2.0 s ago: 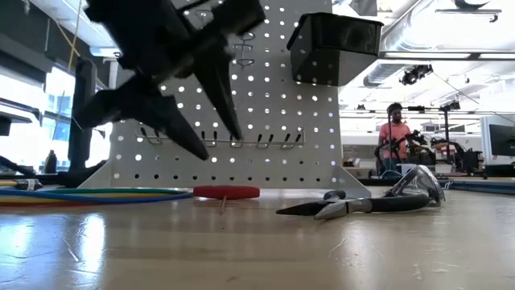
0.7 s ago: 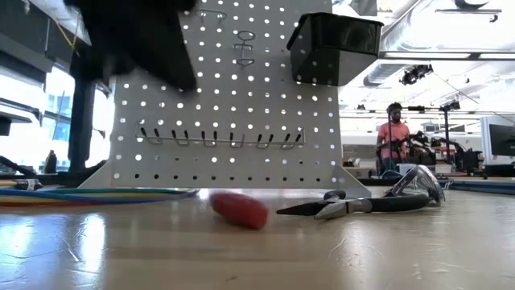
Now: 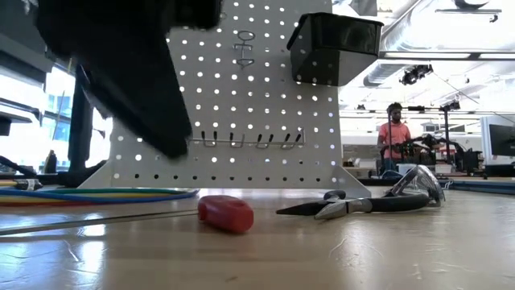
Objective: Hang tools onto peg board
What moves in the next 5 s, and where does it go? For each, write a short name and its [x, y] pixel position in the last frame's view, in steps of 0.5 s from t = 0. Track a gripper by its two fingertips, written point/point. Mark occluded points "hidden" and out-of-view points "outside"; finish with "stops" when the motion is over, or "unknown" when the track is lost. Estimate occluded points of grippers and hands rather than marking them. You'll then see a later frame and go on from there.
red T-handle hex key: [189, 216] [199, 214] [225, 209] [240, 206] hidden hidden hidden hidden hidden hidden hidden
robot's left gripper: [181, 163]/[183, 148] [205, 218]/[216, 217] [205, 243]/[207, 245] [196, 111]/[196, 111] outside outside outside outside outside outside outside

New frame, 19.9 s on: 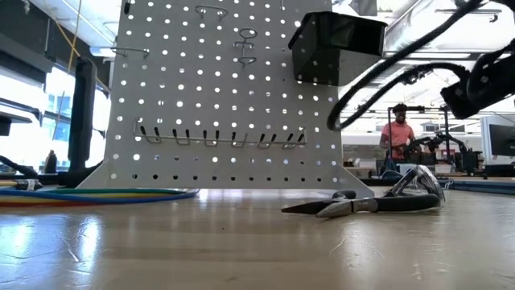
robot's right gripper: outside outside outside [513, 102]/[513, 102] [510, 108]/[510, 108] outside outside outside outside [478, 148]/[478, 148] [422, 51]/[422, 51]

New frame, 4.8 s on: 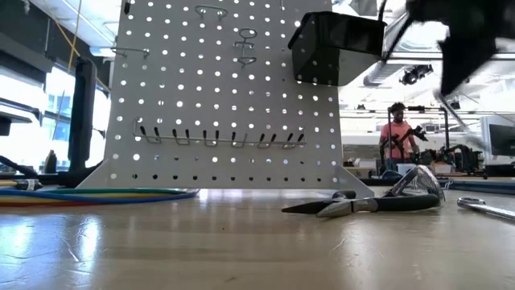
red T-handle hex key: [282, 1] [282, 1] [282, 1] [279, 1] [266, 2] [257, 4] stops
grey metal pegboard: [226, 85] [226, 85] [226, 85] [223, 86] [209, 88] [199, 89] stops
clear safety glasses: [416, 186] [419, 186] [421, 186] [421, 186] [421, 186] [421, 186] [429, 186] [448, 186] [466, 187] [474, 187] [475, 187]
small silver wrench: [460, 122] [403, 167] [369, 194] [368, 194] [364, 194] [362, 194] [362, 194] hidden hidden hidden hidden
robot's right gripper: [445, 98]/[445, 98] outside [448, 32]/[448, 32] [451, 113]/[451, 113] [399, 132]/[399, 132] [345, 169]/[345, 169] [345, 194]/[345, 194] [436, 205]/[436, 205] [492, 205]/[492, 205] [439, 154]/[439, 154] [419, 174]/[431, 185]

